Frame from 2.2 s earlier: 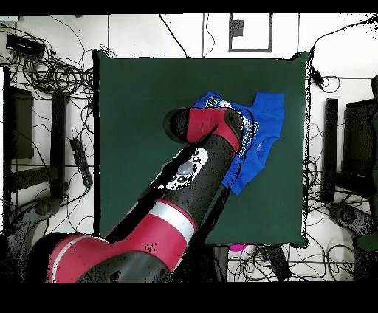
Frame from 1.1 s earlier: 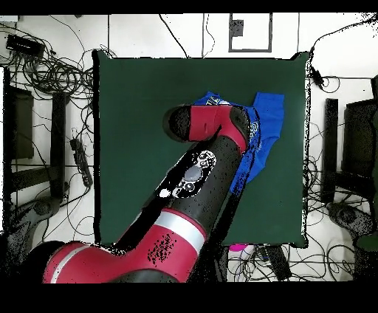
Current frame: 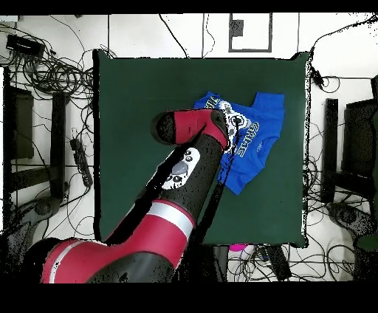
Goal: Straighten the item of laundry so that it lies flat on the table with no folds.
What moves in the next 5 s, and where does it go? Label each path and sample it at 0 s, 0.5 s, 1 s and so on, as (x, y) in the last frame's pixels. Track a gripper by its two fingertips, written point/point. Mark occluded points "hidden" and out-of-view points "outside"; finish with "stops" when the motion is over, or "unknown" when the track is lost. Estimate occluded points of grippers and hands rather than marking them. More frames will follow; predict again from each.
blue printed T-shirt: (239, 137) (239, 137) (239, 137) (239, 137) (237, 135) (234, 133) (229, 129) (225, 126) stops
gripper: (218, 120)/(222, 131) (212, 107)/(217, 117) (200, 95)/(206, 105) (194, 92)/(200, 102) (193, 86)/(199, 96) (190, 86)/(196, 96) (180, 86)/(184, 97) (167, 100)/(170, 111) (164, 102)/(168, 113) (169, 103)/(174, 113) (168, 105)/(173, 115)

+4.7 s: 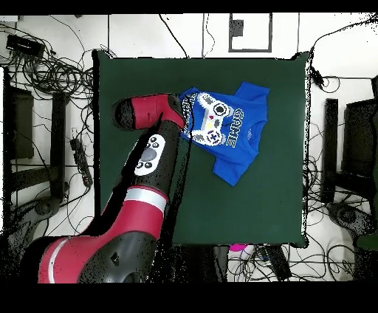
gripper: (170, 103)/(175, 113) (167, 106)/(171, 116) (164, 111)/(168, 121) (159, 114)/(163, 125) (160, 115)/(165, 125) (165, 115)/(169, 125) (165, 114)/(169, 124) (165, 113)/(171, 122) (166, 111)/(172, 120) (167, 109)/(173, 118) (169, 107)/(175, 116)

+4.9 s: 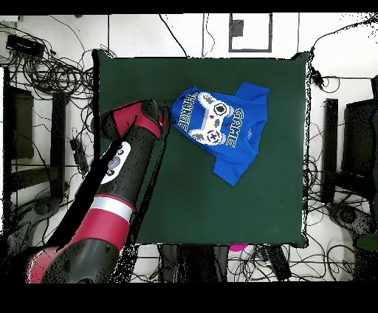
blue printed T-shirt: (224, 126) (224, 126) (226, 126) (229, 126) (232, 126) stops
gripper: (168, 107)/(174, 116) (170, 104)/(176, 113) (173, 100)/(180, 108) (184, 90)/(192, 97) (195, 83)/(203, 90) (203, 81)/(209, 91) (206, 84)/(212, 93) (199, 83)/(207, 92) (201, 76)/(209, 85) (192, 67)/(200, 76) (189, 88)/(194, 99)

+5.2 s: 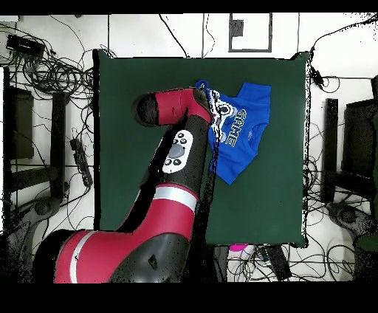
gripper: (191, 101)/(196, 111) (191, 106)/(196, 116) (191, 103)/(195, 113) (186, 98)/(191, 108) (185, 91)/(191, 101) (195, 78)/(202, 87) (203, 85)/(208, 95) (203, 85)/(209, 95) (204, 89)/(209, 99) (204, 102)/(209, 112) (200, 103)/(204, 113)

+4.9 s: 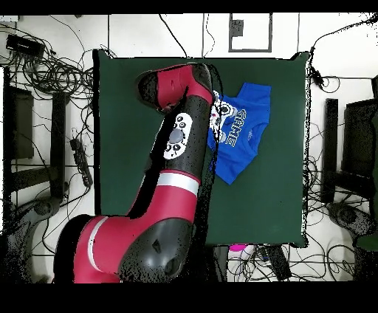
gripper: (201, 103)/(205, 113) (197, 103)/(201, 113) (192, 91)/(197, 101) (189, 86)/(194, 97) (184, 88)/(189, 98) (181, 93)/(186, 103) (187, 92)/(192, 102) (188, 86)/(195, 95) (190, 89)/(197, 98) (191, 90)/(197, 100) (183, 96)/(189, 105)

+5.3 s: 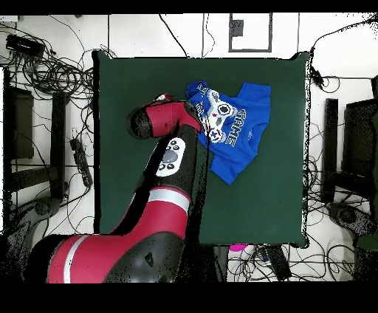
blue printed T-shirt: (227, 126) (227, 126) (227, 126) (226, 126) (223, 126) (221, 126) (219, 126) stops
gripper: (176, 97)/(182, 106) (174, 96)/(179, 106) (176, 96)/(179, 106) (174, 97)/(177, 108) (162, 105)/(165, 116) (158, 111)/(161, 122) (156, 114)/(159, 125) (147, 136)/(151, 147) (145, 147)/(149, 157) (154, 134)/(159, 144) (174, 106)/(180, 116)

